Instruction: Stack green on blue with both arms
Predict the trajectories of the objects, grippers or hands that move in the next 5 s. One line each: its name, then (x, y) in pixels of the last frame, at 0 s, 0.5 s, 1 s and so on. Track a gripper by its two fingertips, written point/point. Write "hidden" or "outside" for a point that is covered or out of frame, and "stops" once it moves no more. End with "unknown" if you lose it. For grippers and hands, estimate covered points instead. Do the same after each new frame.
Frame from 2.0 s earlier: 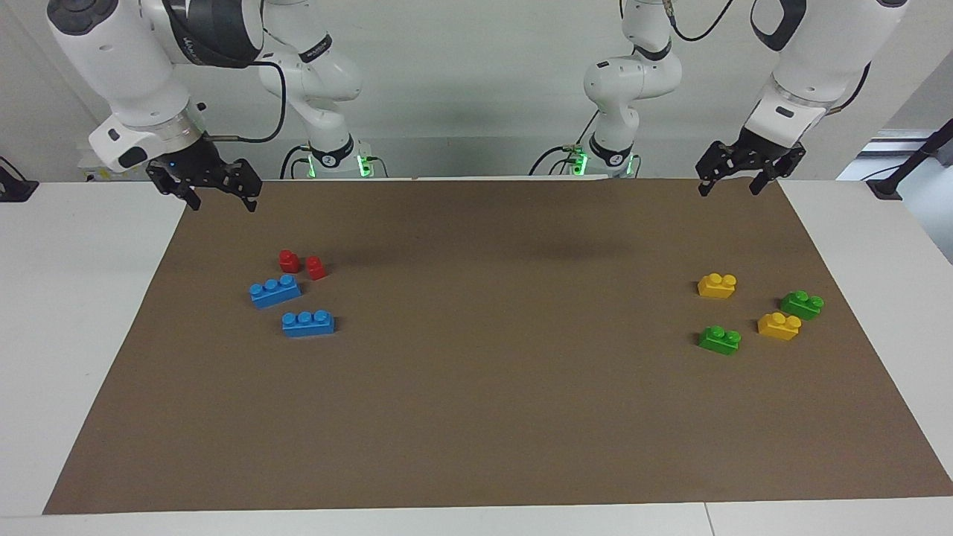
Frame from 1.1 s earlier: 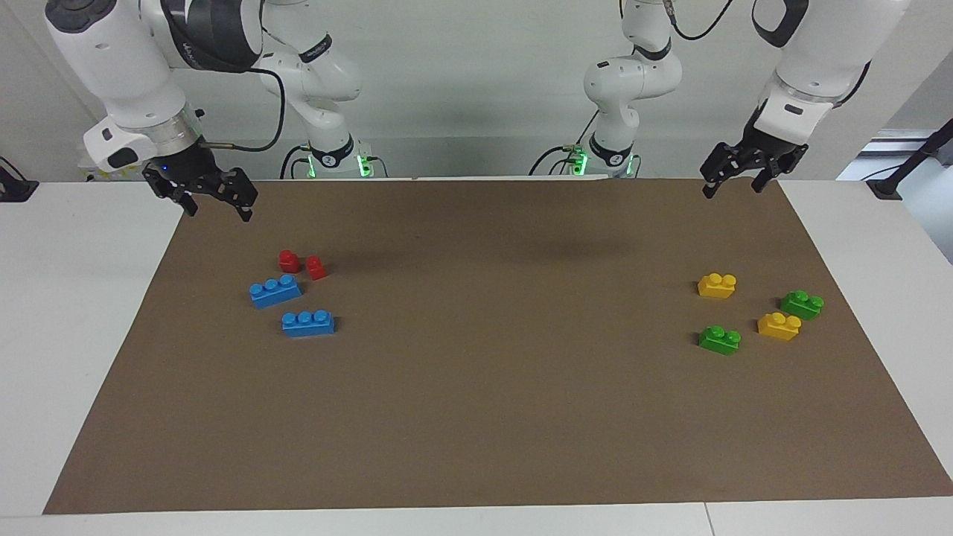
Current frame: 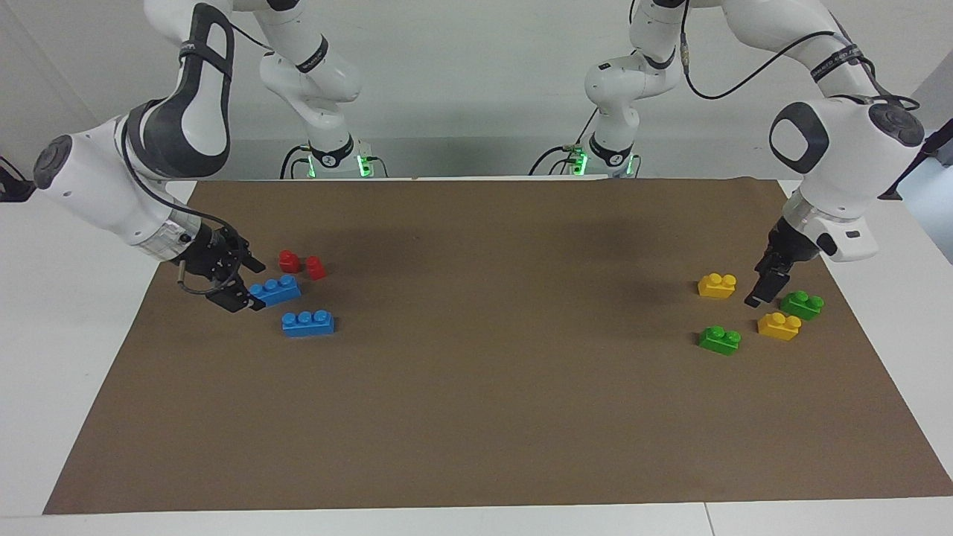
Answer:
blue brick: (308, 323) (308, 323) (308, 323) (308, 323) (308, 322) (315, 314) (412, 300) (490, 294) (506, 299) stops
green brick: (719, 339) (719, 339) (719, 339) (719, 339) (719, 339) (719, 339) (718, 337) (706, 300) (632, 283) (554, 277) (528, 275)
robot's left gripper: (755, 303)/(763, 273) (752, 328)/(751, 294) (747, 347)/(743, 311) (741, 356)/(737, 320) (740, 360)/(734, 324) (736, 357)/(731, 331) (734, 351)/(732, 338) (726, 313)/(724, 299) (648, 292)/(646, 278) (564, 290)/(561, 278) (537, 288)/(534, 276)
robot's right gripper: (262, 272)/(261, 307) (274, 287)/(269, 322) (284, 297)/(279, 332) (293, 300)/(288, 334) (298, 312)/(295, 330) (297, 312)/(296, 326) (396, 296)/(397, 310) (485, 286)/(486, 298) (491, 295)/(491, 307) stops

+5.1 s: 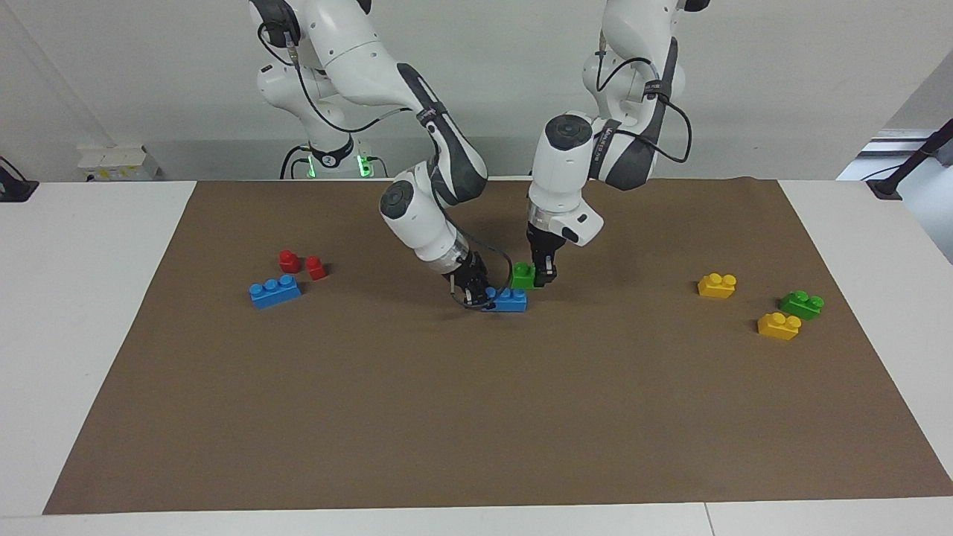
robot's left gripper: (536, 290)/(533, 279) (527, 295)/(524, 284) (525, 298)/(522, 287) (537, 303)/(534, 278) (598, 292)/(594, 260) (681, 286)/(687, 253) (706, 260)/(741, 239) (705, 219)/(751, 209) (702, 215)/(749, 208) stops
robot's right gripper: (491, 295)/(492, 307) (491, 295)/(491, 308) (491, 295)/(491, 307) (484, 288)/(481, 321) (410, 291)/(408, 329) (277, 259)/(299, 283) (207, 217)/(251, 225) (202, 197)/(253, 198) (194, 203)/(247, 204) stops

